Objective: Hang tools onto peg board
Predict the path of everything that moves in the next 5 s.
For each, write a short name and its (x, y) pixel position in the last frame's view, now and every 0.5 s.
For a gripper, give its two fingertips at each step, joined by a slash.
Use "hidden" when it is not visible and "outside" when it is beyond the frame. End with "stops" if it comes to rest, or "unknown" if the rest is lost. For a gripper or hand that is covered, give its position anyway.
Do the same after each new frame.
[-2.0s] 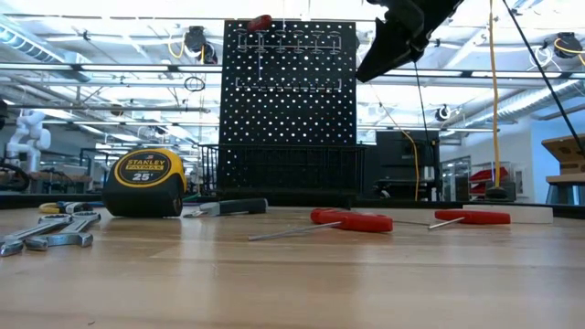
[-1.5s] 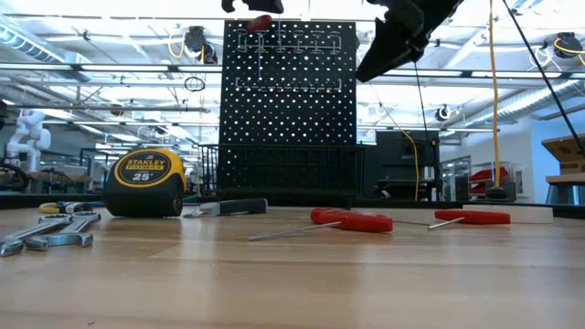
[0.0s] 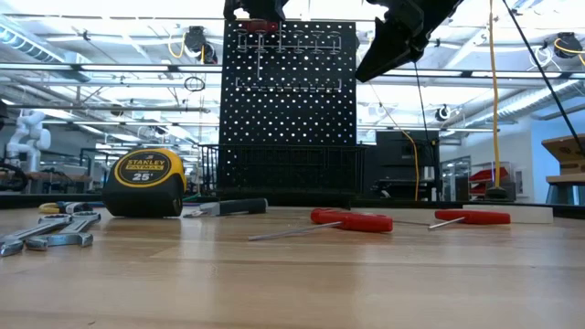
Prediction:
red T-handle hex key: (280, 13) (280, 14) (279, 19) (279, 21) (280, 23) (278, 37) stops
robot's left gripper: (283, 17)/(284, 17) (283, 17)/(284, 16) (276, 17)/(288, 14) (270, 16)/(281, 12) (273, 19)/(284, 15) (271, 22)/(281, 19) (260, 9)/(270, 5) outside (229, 4)/outside (238, 41)/(230, 28) (247, 67)/(238, 60)
robot's right gripper: (356, 78)/(360, 80) (356, 78)/(359, 80) (356, 78)/(359, 80) (355, 77)/(359, 80) (355, 77)/(359, 80) (355, 77)/(359, 80) (355, 77)/(359, 80) (355, 77)/(359, 80) (349, 73)/(354, 77) (367, 117)/(377, 127) (430, 150)/(451, 158)

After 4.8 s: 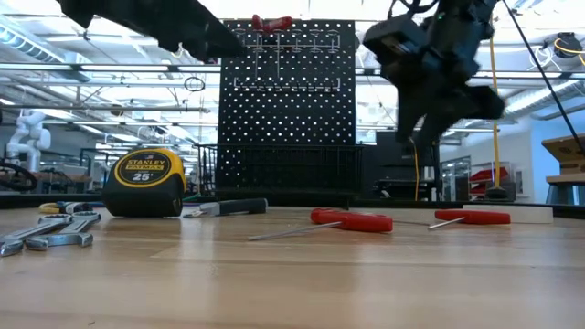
red T-handle hex key: (469, 218) (469, 218) (469, 218) (461, 218) (462, 218) (446, 219) (378, 124) (325, 21) (316, 2) stops
robot's left gripper: (248, 53)/(239, 45) (245, 80)/(235, 76) (245, 79)/(235, 75) (245, 79)/(235, 75) (245, 79)/(235, 75) (245, 79)/(235, 74) (250, 56)/(238, 46) outside outside outside outside
robot's right gripper: (405, 145)/(421, 154) (434, 160)/(458, 166) (457, 217)/(483, 218) (445, 210)/(471, 213) (447, 235)/(472, 236) (458, 238)/(459, 238) (388, 134)/(388, 134) outside outside outside outside

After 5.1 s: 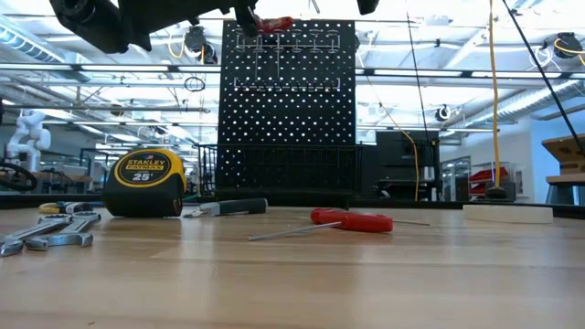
red T-handle hex key: (314, 2) (310, 5) hidden hidden hidden (302, 5) (299, 7) (298, 12) (299, 18) (299, 25) (300, 32)
robot's left gripper: outside outside (307, 28)/(307, 28) outside outside outside outside (299, 7)/(299, 7) (299, 15)/(301, 15) (294, 12)/(304, 11) (292, 12)/(303, 11)
robot's right gripper: outside outside (376, 88)/(384, 87) (388, 123)/(391, 123) (381, 97)/(379, 97) stops

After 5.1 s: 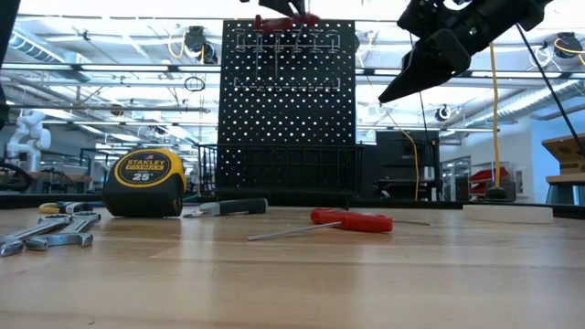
red T-handle hex key: (352, 218) (352, 218) (352, 218) (352, 218) (352, 218) (353, 218) (347, 172) (342, 104) hidden hidden hidden
robot's left gripper: (292, 13)/(303, 12) outside (270, 3)/(280, 0) (212, 35)/(217, 35) (234, 60)/(231, 50) (244, 91)/(241, 83) (269, 61)/(270, 49) (290, 5)/outside outside outside outside
robot's right gripper: (381, 100)/(379, 101) (381, 100)/(379, 101) (379, 99)/(380, 102) (370, 115)/(373, 124) (364, 199)/(369, 202) (373, 236)/(375, 236) (373, 203)/(373, 203) (372, 67)/(372, 67) outside outside outside

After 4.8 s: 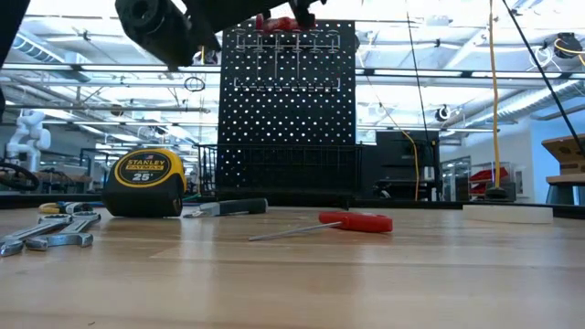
robot's left gripper: outside outside outside outside outside outside outside outside (317, 11)/(317, 11) (317, 16)/(317, 16) (315, 16)/(319, 15)
robot's right gripper: outside outside outside outside outside (410, 39)/(408, 43) (406, 46)/(405, 49) stops

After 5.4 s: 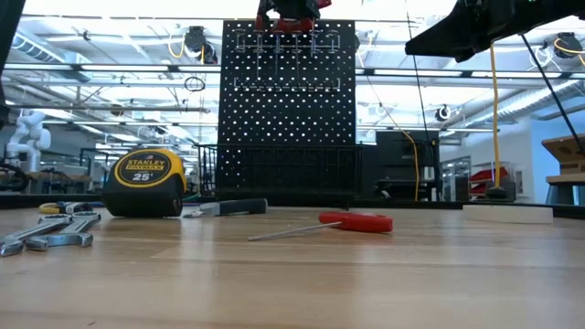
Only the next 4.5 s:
red T-handle hex key: (314, 17) (312, 20) (313, 29) (314, 34) stops
robot's left gripper: (315, 19)/(319, 17) (310, 18)/(314, 16) (312, 17)/(316, 14) (309, 4)/(312, 1) outside outside (290, 46)/(290, 36) (321, 140)/(326, 134) (330, 209)/(337, 207) (322, 231)/(323, 231)
robot's right gripper: (406, 47)/(405, 50) (406, 47)/(405, 50) (406, 47)/(405, 50) (406, 47)/(406, 51) (406, 47)/(406, 51) (405, 47)/(403, 52) (393, 70)/(392, 77) (420, 99)/(420, 108) (427, 94)/(426, 103) (427, 94)/(425, 103)

